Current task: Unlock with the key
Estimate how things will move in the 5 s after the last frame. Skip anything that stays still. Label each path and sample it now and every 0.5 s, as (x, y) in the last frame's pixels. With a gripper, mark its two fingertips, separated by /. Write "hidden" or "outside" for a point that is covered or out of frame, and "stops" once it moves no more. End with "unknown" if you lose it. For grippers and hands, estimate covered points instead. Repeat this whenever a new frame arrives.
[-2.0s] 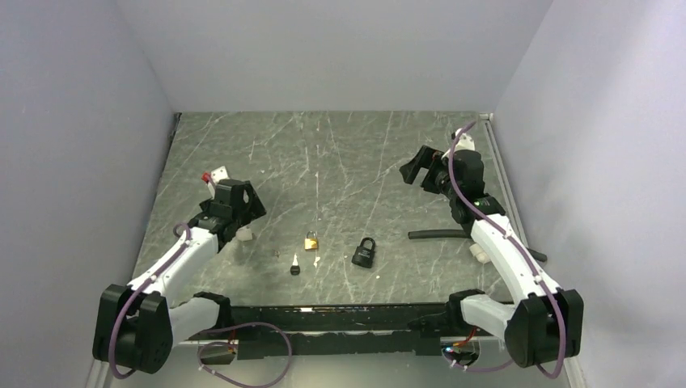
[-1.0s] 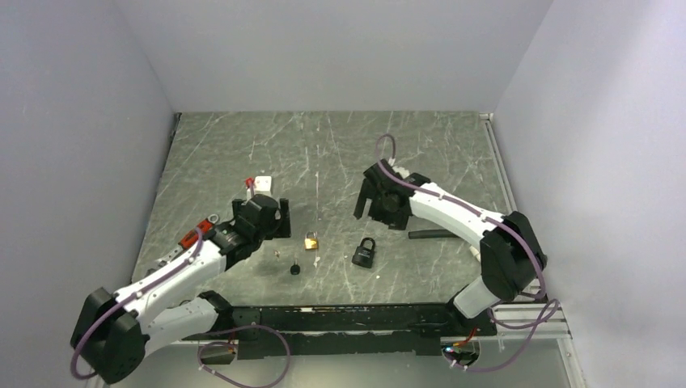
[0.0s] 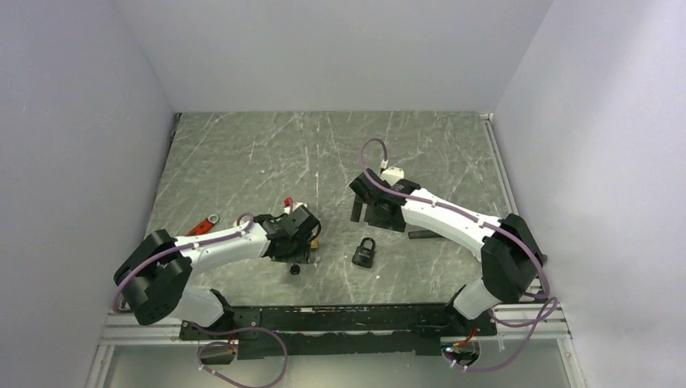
key with black head: (295, 266) (295, 266) (295, 267) (317, 228) (333, 196) (340, 189) (344, 185) (347, 181) (352, 179) (380, 177) (408, 175)
robot's left gripper: (286, 259)/(304, 260) (287, 268)/(303, 268) (294, 267)/(299, 267) (314, 227)/(319, 226) (332, 194)/(337, 192) (338, 187)/(343, 185) (342, 183)/(347, 181) (344, 181)/(348, 178) (346, 178)/(350, 175) (337, 182)/(354, 170) (321, 200)/(348, 199)
robot's right gripper: (361, 218)/(392, 225) (362, 221)/(393, 227) (363, 220)/(394, 225) (363, 210)/(389, 209) (352, 212)/(371, 200) (343, 200)/(359, 190) (336, 191)/(350, 183) (342, 183)/(353, 179) (344, 177)/(349, 175) (345, 173)/(346, 173) (403, 174)/(404, 174)

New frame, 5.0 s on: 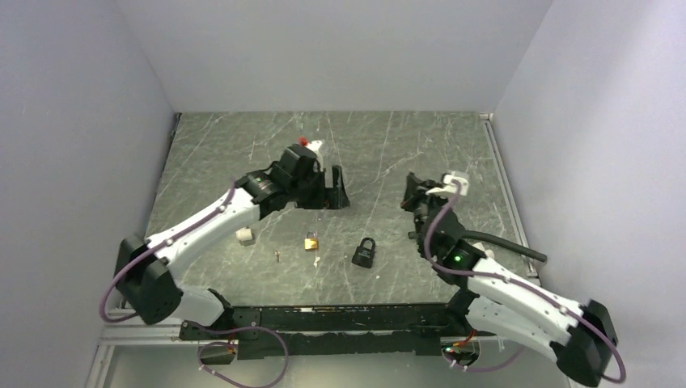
black padlock: (364, 253) (364, 253) (364, 253) (364, 253) (364, 253) (364, 253) (364, 253) (364, 253) (357, 247) (341, 244) (325, 251)
key with black head: (411, 175) (440, 190) (436, 193) (433, 193) (432, 193) (429, 195) (429, 195) (429, 195) (429, 193) (426, 192) (418, 195)
robot's left gripper: (322, 204)/(349, 204) (348, 253)/(375, 265) (347, 253)/(373, 266) (348, 255)/(371, 266) (347, 255)/(372, 264) (348, 255)/(371, 264) (349, 254)/(375, 263) (355, 254)/(372, 260) (348, 242)/(366, 247) (351, 214)/(351, 214) (329, 218)/(356, 218)
robot's right gripper: (411, 175)/(411, 175) (441, 192)/(442, 193) (436, 195)/(436, 196) (434, 196)/(434, 196) (433, 196)/(434, 196) (430, 199)/(430, 199) (429, 198)/(430, 199) (429, 198)/(430, 199) (429, 196)/(430, 197) (425, 194)/(426, 194) (418, 198)/(418, 198)

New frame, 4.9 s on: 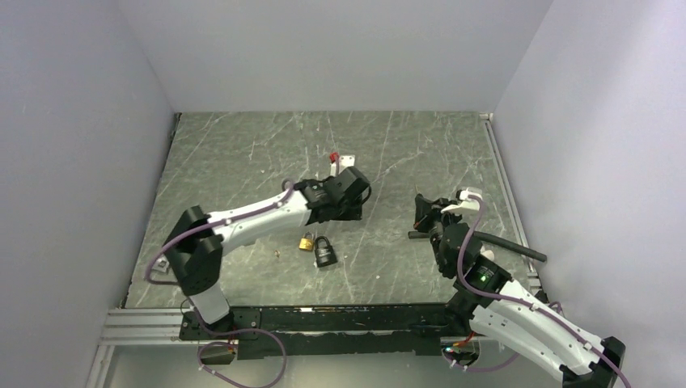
black padlock: (325, 251) (325, 251) (325, 251) (326, 252) (327, 241) (330, 214) stops
key with black head: (418, 194) (416, 196) (417, 198) (419, 199) (409, 206) (384, 222) (364, 231) (355, 231) (353, 229) (351, 227) (348, 224)
robot's left gripper: (340, 212)/(356, 212) (309, 245)/(339, 239) (308, 259)/(337, 251) (314, 259)/(336, 252) (318, 256)/(334, 252) (325, 217)/(341, 212) (327, 209)/(341, 201) (325, 216)/(338, 205) stops
robot's right gripper: (419, 197)/(419, 197) (416, 200)/(417, 201) (419, 201)/(419, 201) (420, 203)/(421, 203) (416, 204)/(417, 204) (390, 218)/(391, 218) (365, 233)/(365, 233) (357, 231)/(357, 231) (354, 228)/(355, 228) (352, 228)/(353, 227) (349, 225)/(349, 224)

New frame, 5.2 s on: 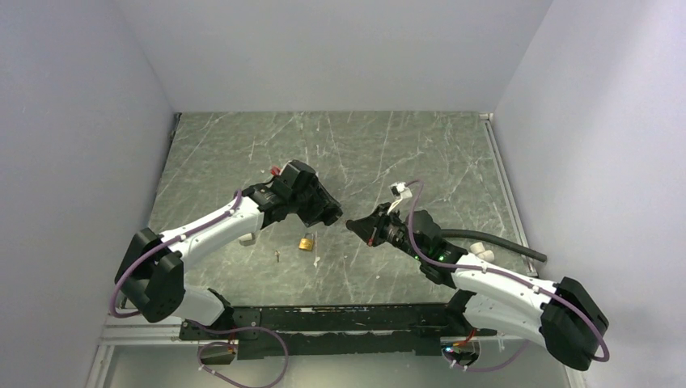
black padlock: (328, 212) (328, 212) (328, 211) (327, 209) (320, 207) (312, 204) (306, 204) (303, 202) (303, 199) (299, 212) (298, 214)
key with black head: (347, 223) (346, 225) (344, 224) (343, 221) (335, 219) (327, 214) (327, 214) (332, 223) (337, 239) (328, 229) (319, 227)
robot's left gripper: (326, 216)/(338, 205) (326, 216)/(338, 205) (326, 216)/(338, 205) (326, 213)/(337, 202) (317, 213)/(328, 200) (309, 209)/(318, 196) (305, 210)/(315, 196) (294, 209)/(305, 195) (301, 205)/(314, 192) (293, 221)/(307, 210) (293, 223)/(307, 212)
robot's right gripper: (349, 222)/(350, 222) (348, 226)/(349, 226) (346, 225)/(346, 224) (346, 220)/(347, 220) (338, 219)/(339, 219) (329, 214)/(330, 214) (329, 215)/(329, 215) (338, 220)/(339, 220) (334, 242)/(335, 241) (328, 229)/(328, 229) (317, 228)/(317, 228)

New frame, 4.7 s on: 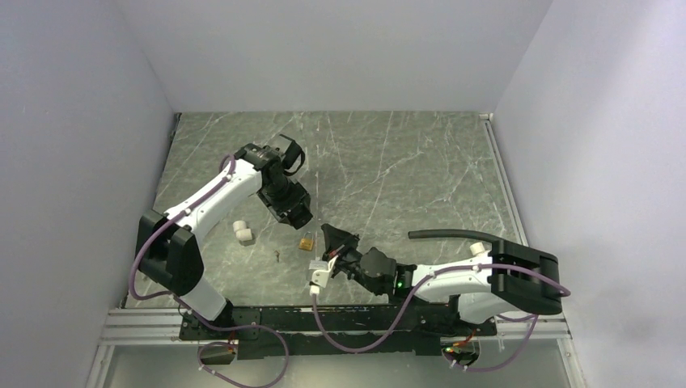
black padlock: (298, 214) (298, 214) (296, 214) (295, 213) (294, 212) (296, 209) (298, 206) (301, 203) (300, 205) (300, 201) (300, 197)
key with black head: (324, 226) (316, 227) (313, 227) (311, 226) (310, 225) (310, 222) (310, 219) (311, 217) (310, 220) (308, 214) (307, 209)
robot's left gripper: (293, 222)/(307, 211) (293, 223)/(307, 212) (291, 222)/(305, 211) (292, 224)/(305, 213) (289, 222)/(303, 211) (287, 221)/(301, 211) (290, 217)/(303, 207) (299, 212)/(312, 201) (298, 214)/(312, 205) (298, 214)/(312, 204) (297, 205)/(311, 195)
robot's right gripper: (323, 227)/(323, 227) (315, 229)/(315, 228) (312, 229)/(312, 228) (313, 228)/(313, 228) (310, 226)/(310, 225) (305, 226)/(305, 226) (305, 223)/(305, 222) (310, 220)/(310, 219) (309, 223)/(309, 222) (306, 216)/(305, 216) (305, 208)/(305, 208)

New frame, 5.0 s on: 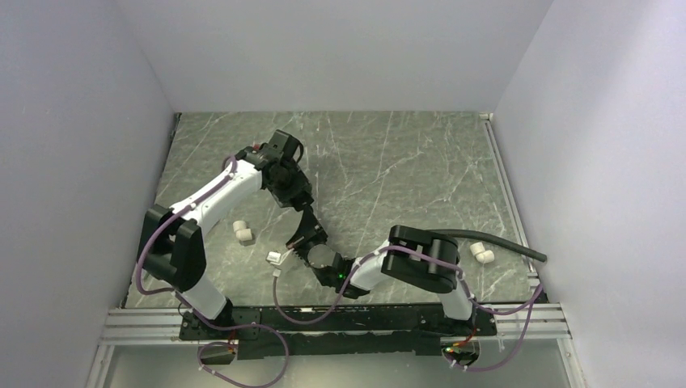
black padlock: (300, 197) (307, 191) (314, 197) (321, 206) (323, 211) (327, 208) (332, 202) (337, 200) (349, 200) (359, 212) (355, 219)
key with black head: (307, 209) (313, 202) (320, 209) (326, 219) (328, 224) (331, 221) (336, 215) hidden hidden hidden hidden
robot's left gripper: (297, 205)/(311, 196) (303, 197)/(317, 187) (310, 201)/(324, 192) (324, 212)/(340, 204) (319, 214)/(334, 207) (323, 213)/(339, 206) (328, 205)/(343, 197) (335, 206)/(350, 198) (335, 203)/(356, 193) (326, 196)/(352, 188) (331, 213)/(354, 205)
robot's right gripper: (305, 208)/(305, 208) (310, 199)/(311, 199) (314, 206)/(320, 199) (330, 220)/(352, 200) (342, 207)/(367, 201) (341, 200)/(359, 205) (339, 206)/(353, 211) (336, 202)/(347, 206) (342, 200)/(348, 201) (359, 221)/(365, 218) (356, 230)/(362, 225)

